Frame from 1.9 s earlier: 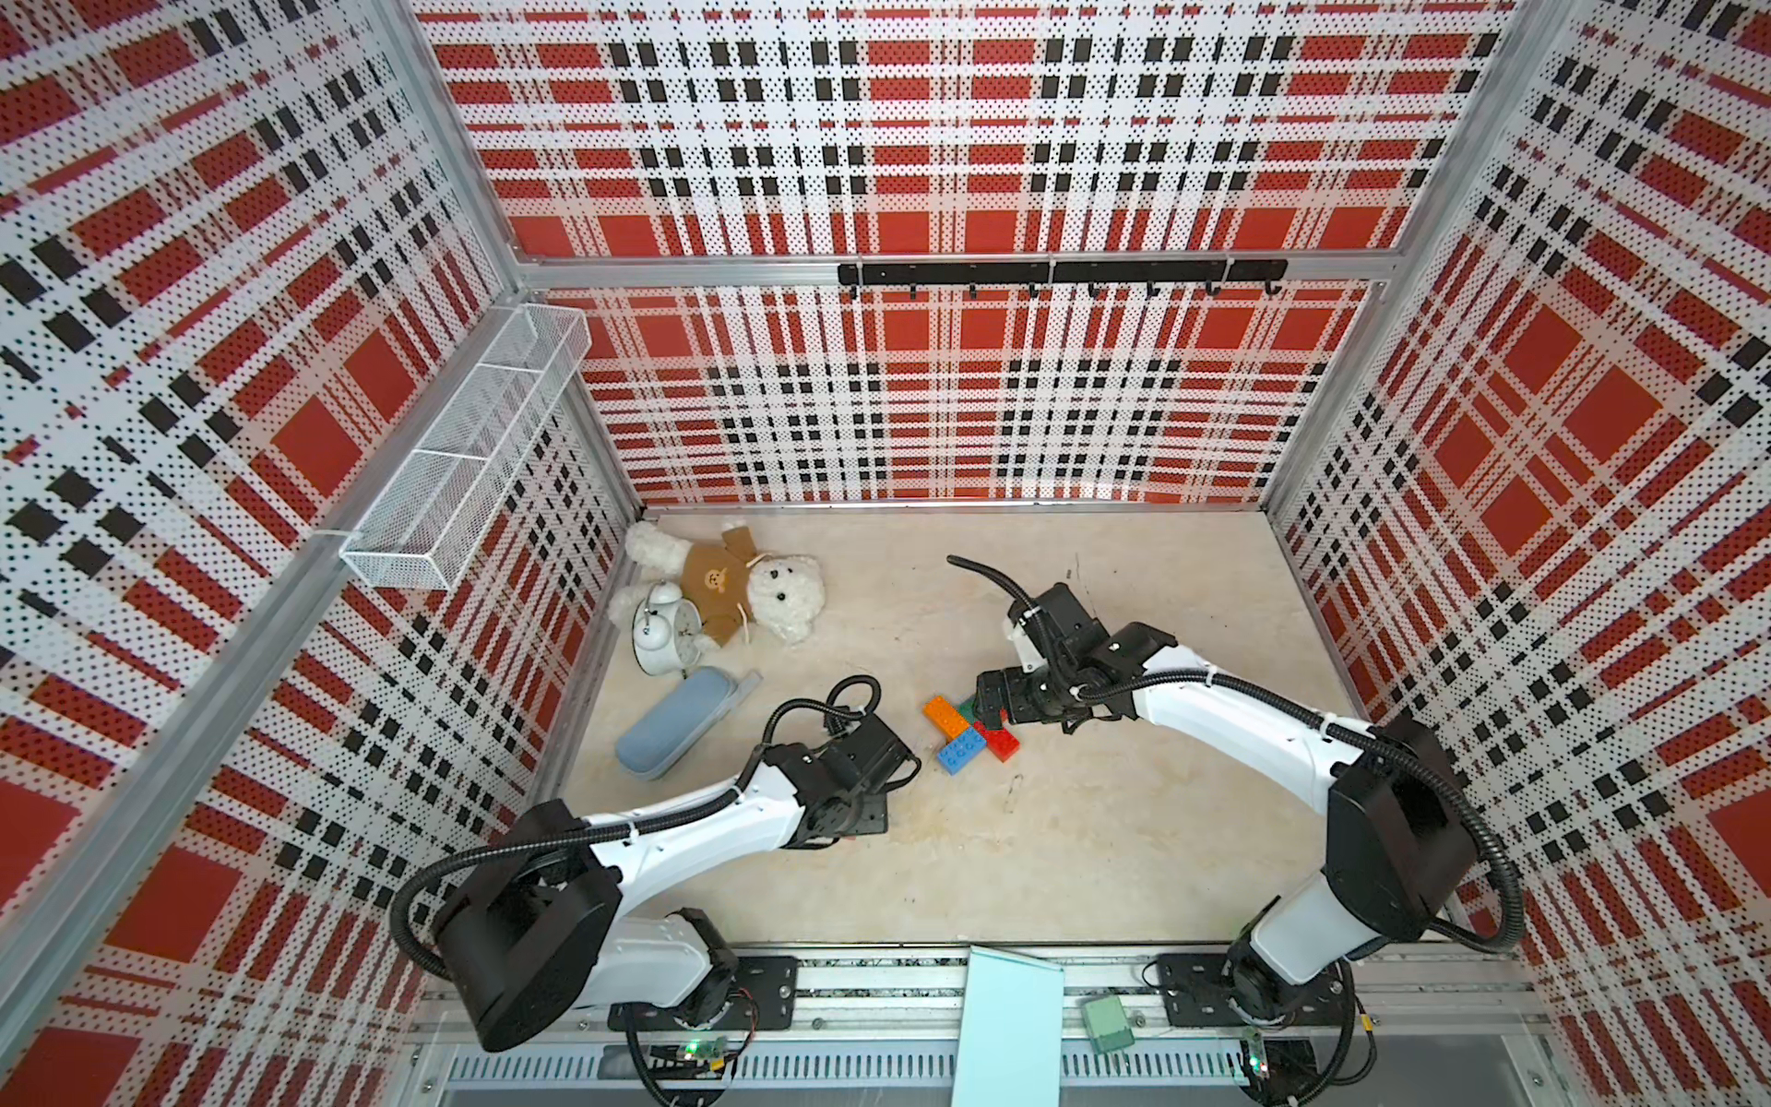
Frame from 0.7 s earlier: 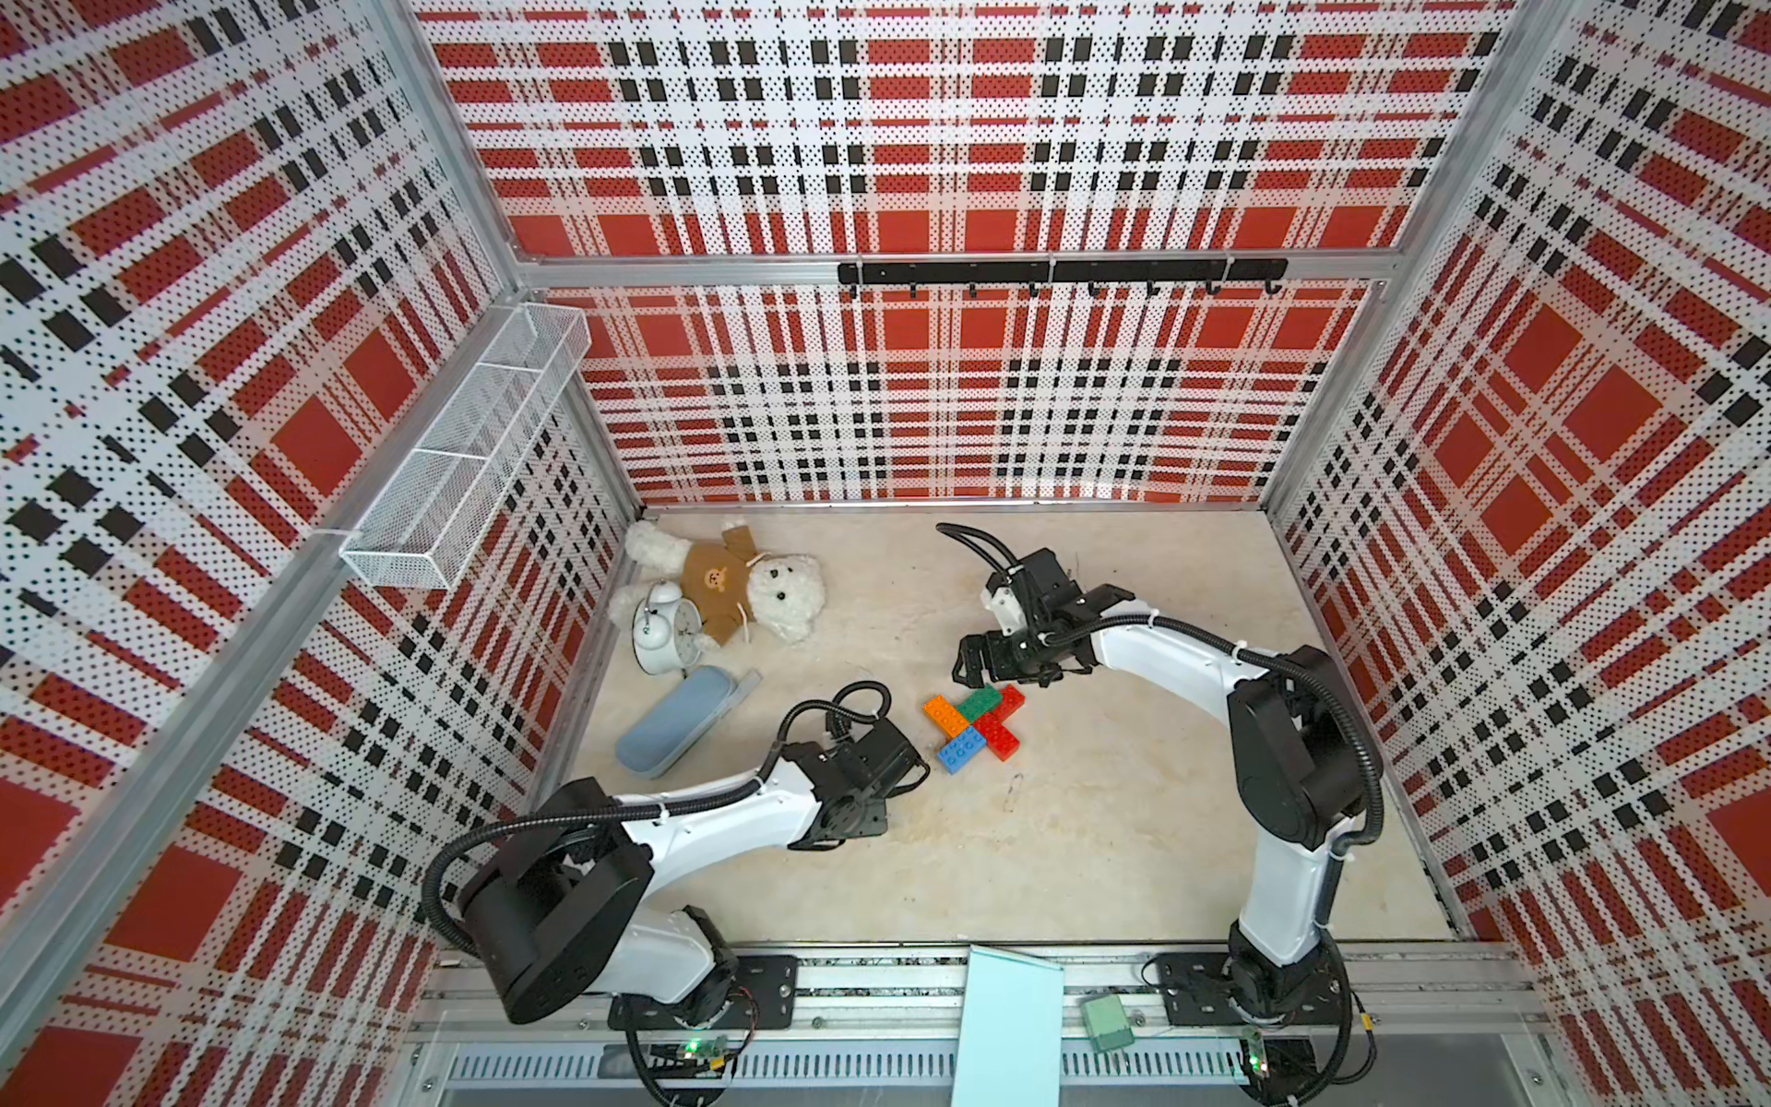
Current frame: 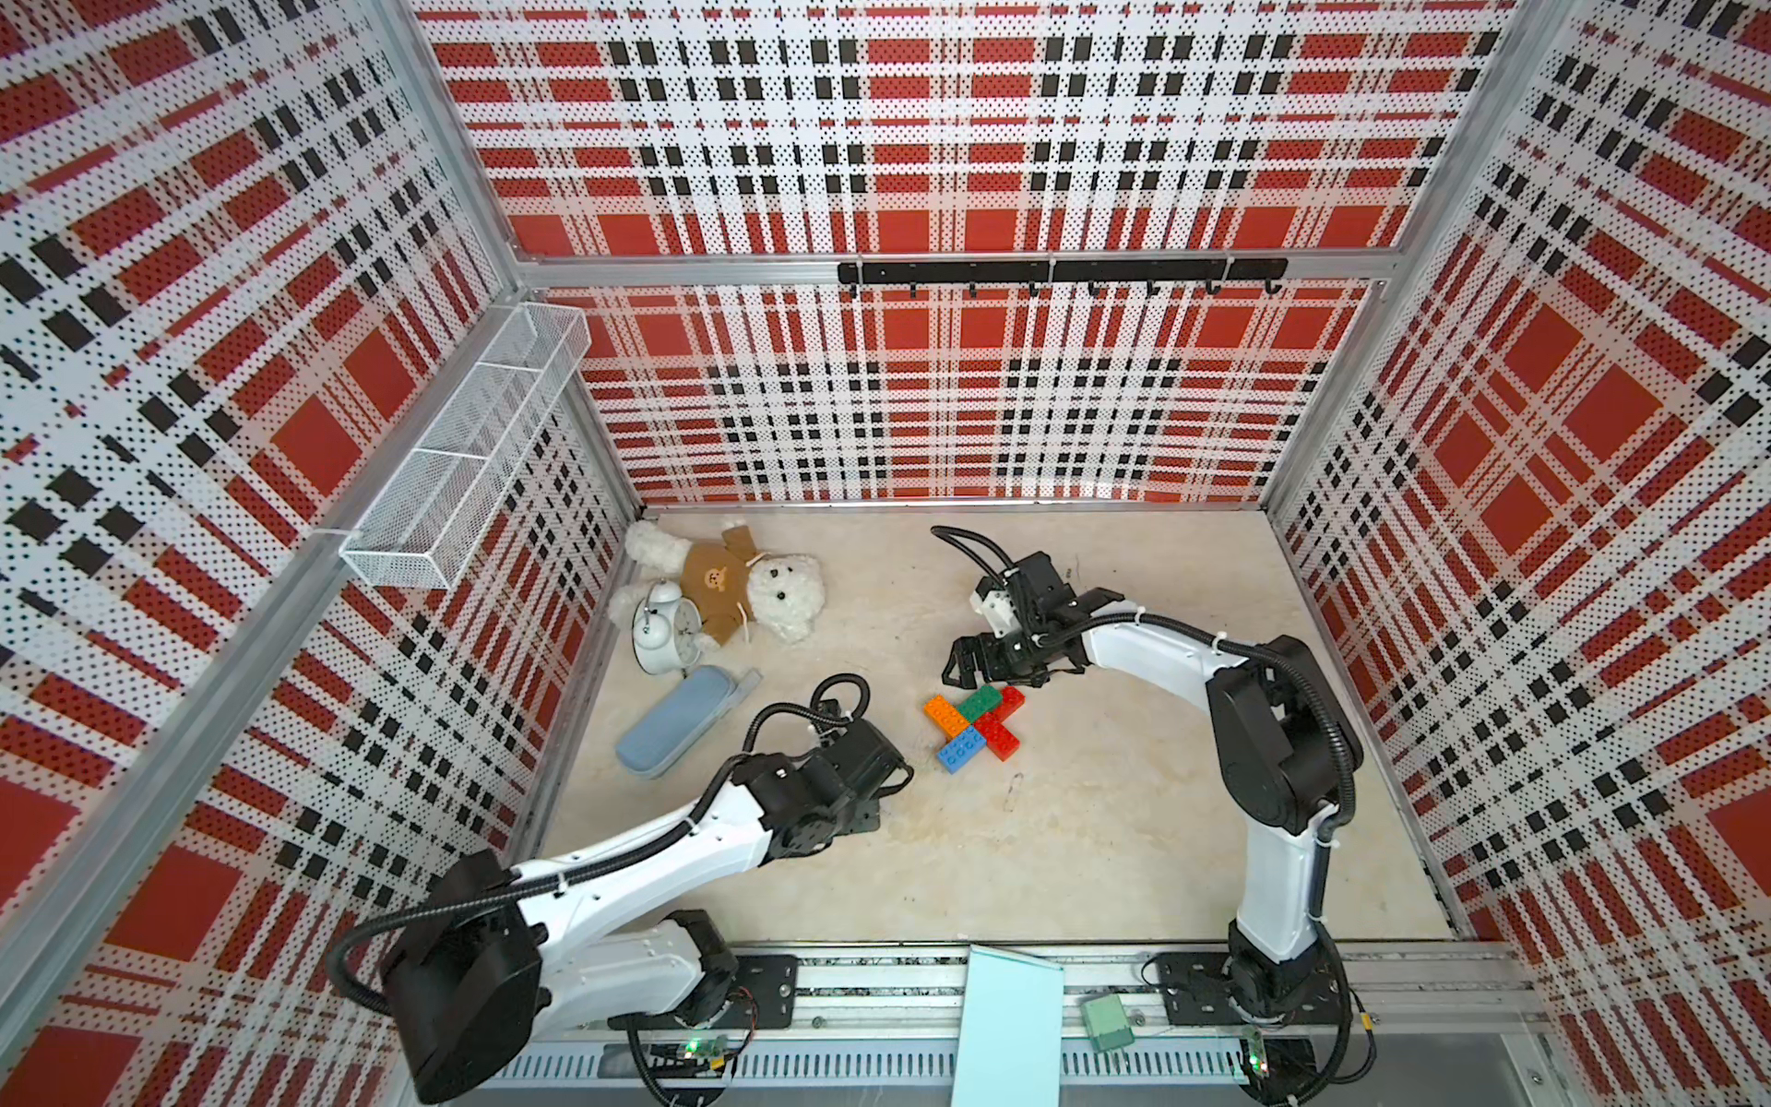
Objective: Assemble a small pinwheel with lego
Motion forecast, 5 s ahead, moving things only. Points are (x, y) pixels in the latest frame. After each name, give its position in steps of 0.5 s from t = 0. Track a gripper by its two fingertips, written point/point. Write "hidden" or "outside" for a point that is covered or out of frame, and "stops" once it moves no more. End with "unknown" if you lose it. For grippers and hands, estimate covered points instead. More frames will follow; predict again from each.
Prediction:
robot's left gripper: (834, 801)/(861, 798) (828, 796)/(855, 792) (854, 765)/(881, 763) (920, 730)/(946, 732) (968, 718)/(992, 723) (972, 709)/(995, 714) stops
robot's right gripper: (944, 679)/(994, 676) (938, 682)/(987, 679) (953, 710)/(1001, 716) (1029, 642)/(1077, 664) (1073, 680)/(1121, 707) stops

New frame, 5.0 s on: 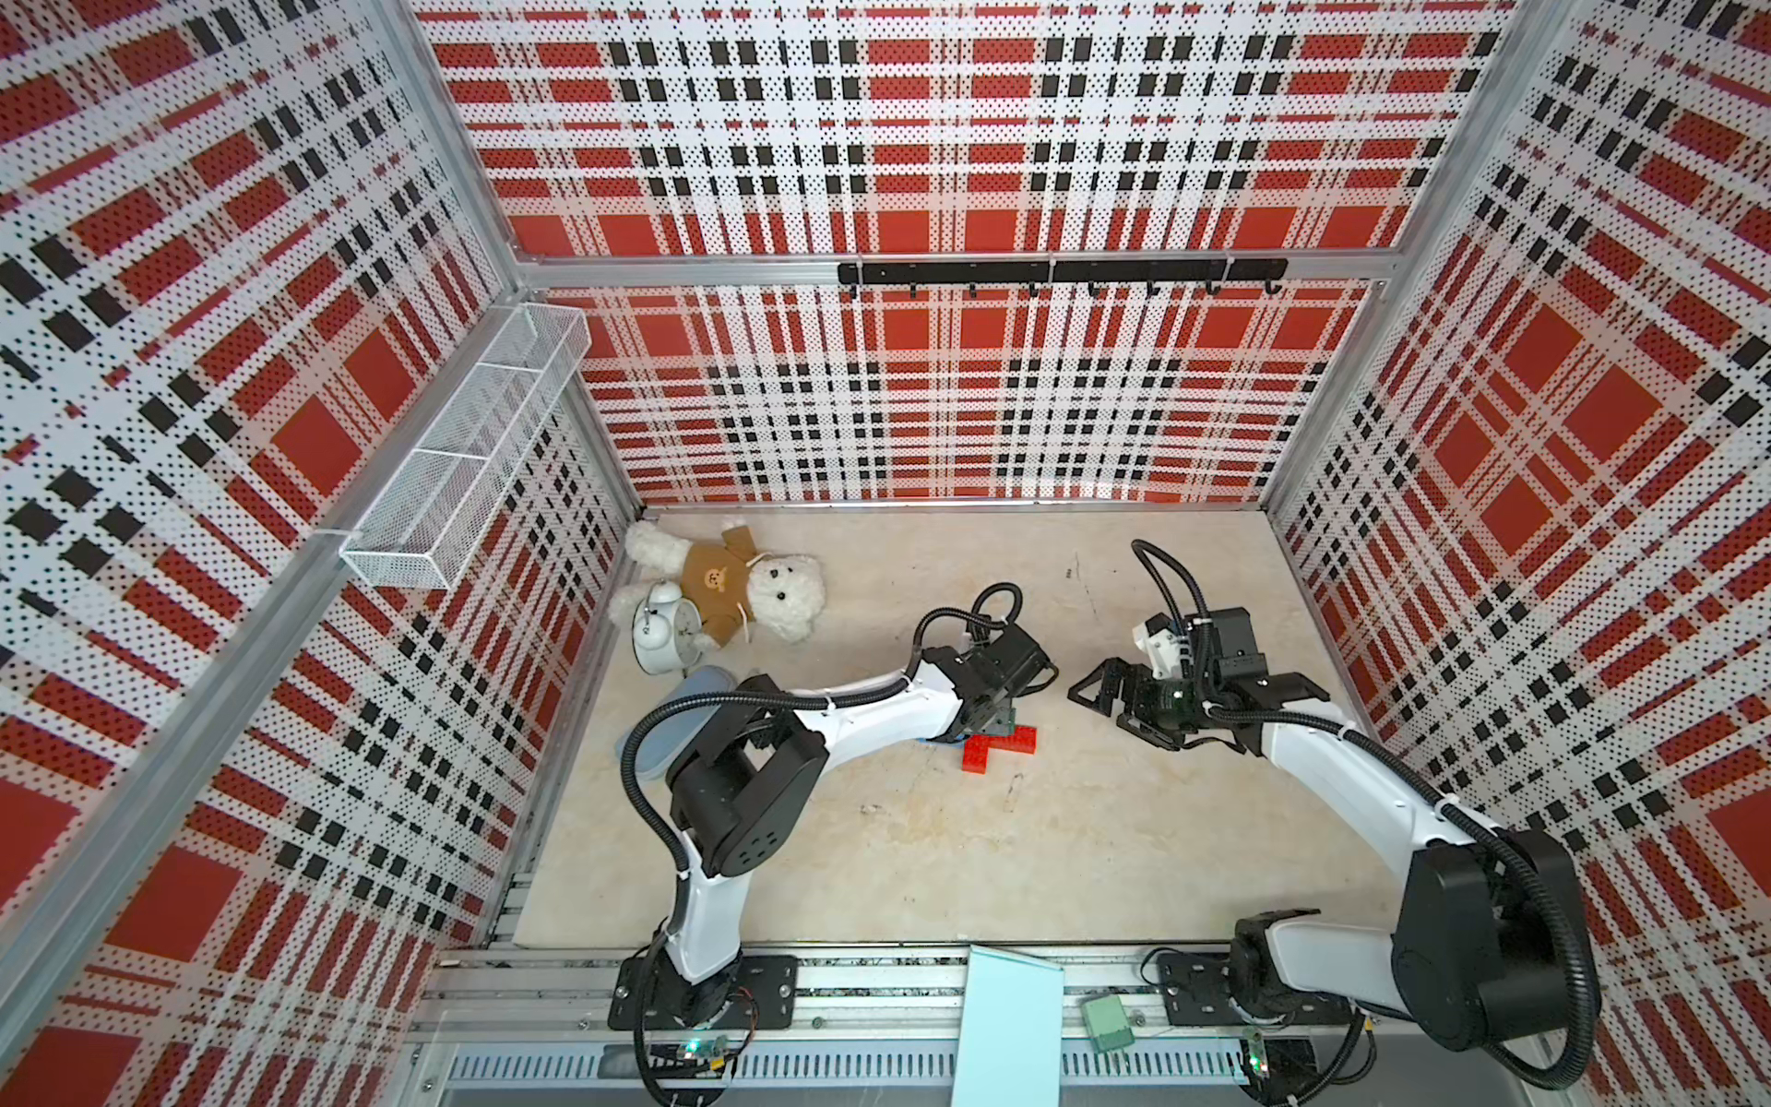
robot's right gripper: (1071, 693)/(1116, 720) (1071, 693)/(1115, 720) (1070, 687)/(1112, 715) (1063, 691)/(1099, 713) (1056, 717)/(1088, 738) stops

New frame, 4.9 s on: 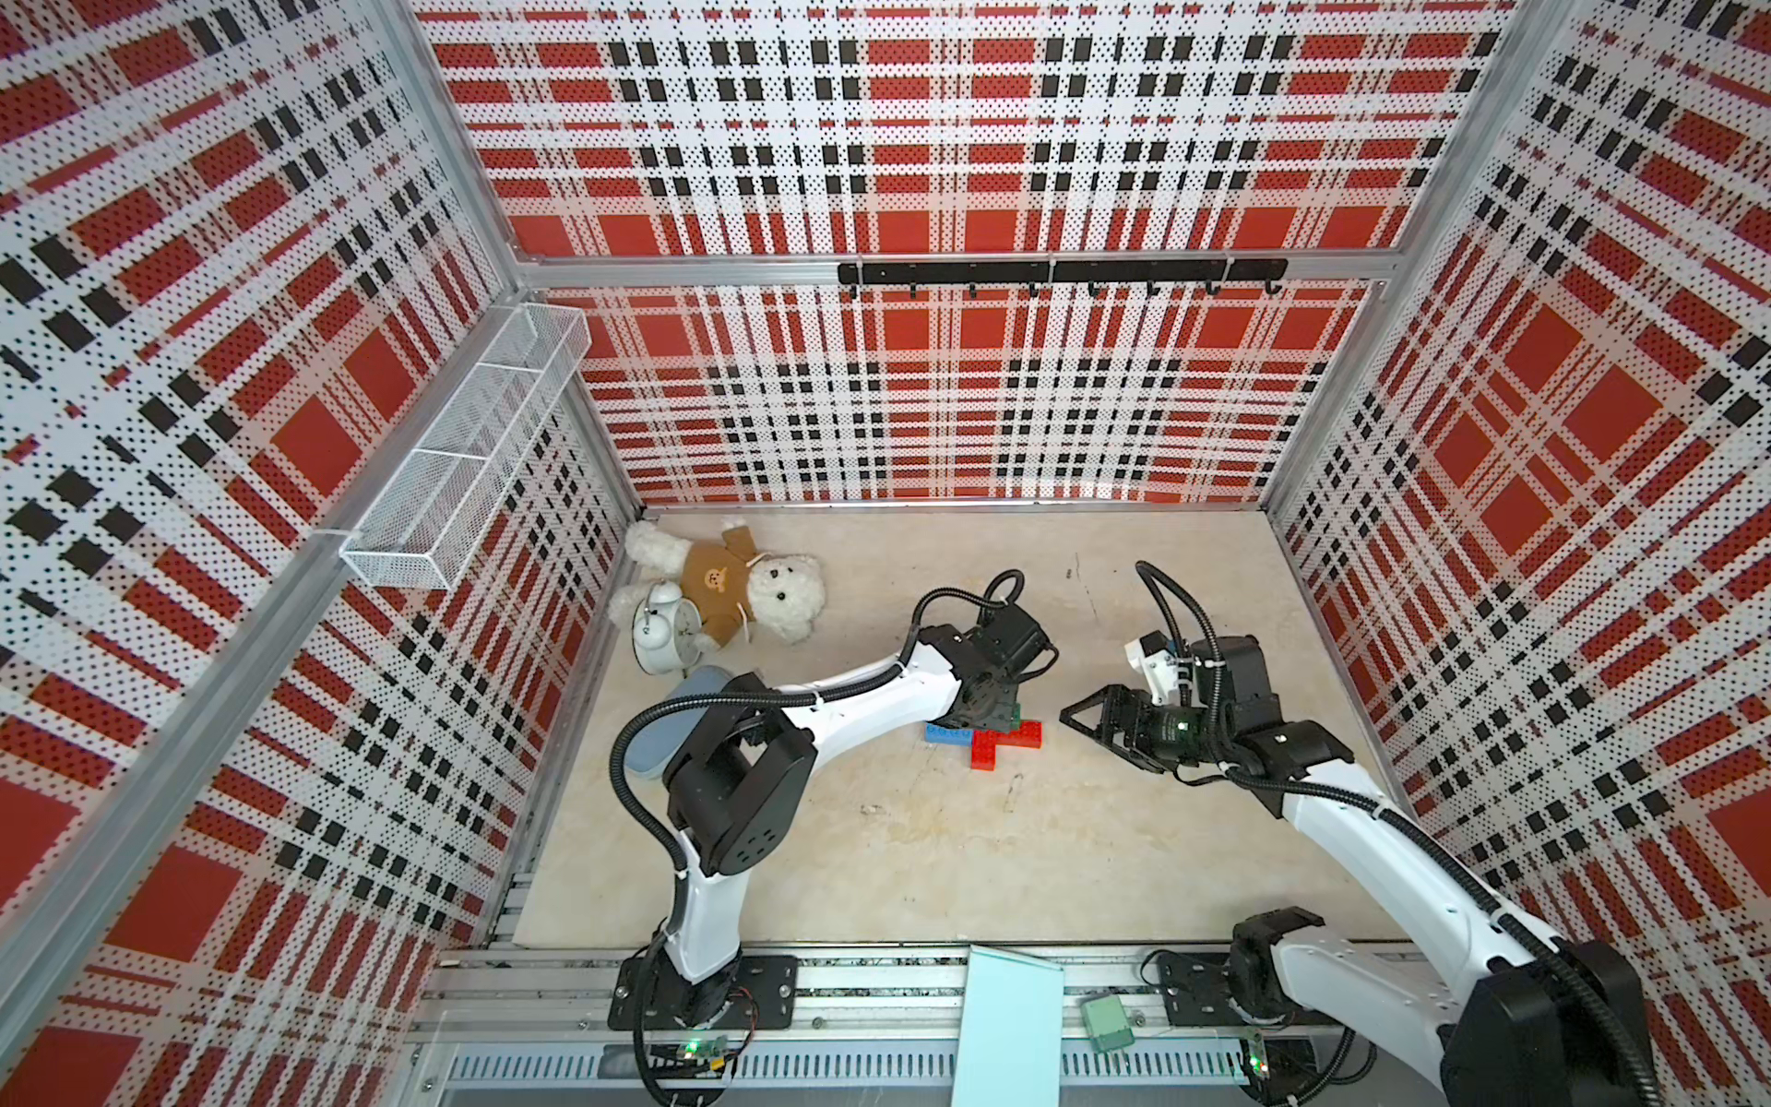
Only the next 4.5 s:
robot's left gripper: (979, 714)/(982, 714) (1000, 693)/(1002, 693) (910, 738)/(972, 742) (939, 777)/(1000, 769) (963, 738)/(1017, 722) (957, 726)/(1010, 711) (945, 716)/(999, 700) (958, 714)/(1012, 698) (921, 701)/(980, 689) (706, 701)/(779, 683)
robot's right gripper: (1063, 715)/(1094, 735) (1065, 666)/(1100, 687) (1058, 666)/(1095, 686) (1047, 704)/(1057, 708) (1038, 750)/(1047, 753) (1029, 765)/(1041, 770) (1036, 764)/(1049, 769) (1018, 773)/(1031, 778) (1062, 708)/(1110, 731) (1177, 661)/(1251, 674)

